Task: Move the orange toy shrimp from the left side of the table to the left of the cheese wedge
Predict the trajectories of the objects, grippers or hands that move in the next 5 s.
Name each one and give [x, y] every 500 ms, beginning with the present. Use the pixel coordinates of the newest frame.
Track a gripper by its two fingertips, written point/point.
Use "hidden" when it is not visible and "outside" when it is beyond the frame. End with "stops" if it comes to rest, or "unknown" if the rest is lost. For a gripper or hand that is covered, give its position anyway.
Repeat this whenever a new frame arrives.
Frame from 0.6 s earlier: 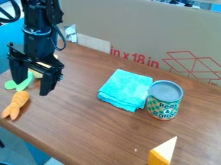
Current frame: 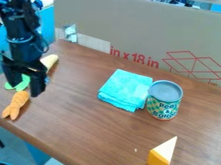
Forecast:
orange toy shrimp: [16, 104] [16, 104] [16, 104] [14, 103] [14, 107] [42, 101] [73, 112] [101, 141] [89, 141] [96, 136] [96, 133]
black robot gripper: [14, 86]/[35, 96] [10, 92]/[31, 100] [7, 99]/[28, 104] [8, 101]/[28, 107] [10, 105]/[24, 110] [40, 97]/[54, 104] [73, 106]/[86, 115] [101, 133]/[114, 146] [89, 134]/[102, 145] [95, 130]/[108, 142] [89, 127]/[107, 142]

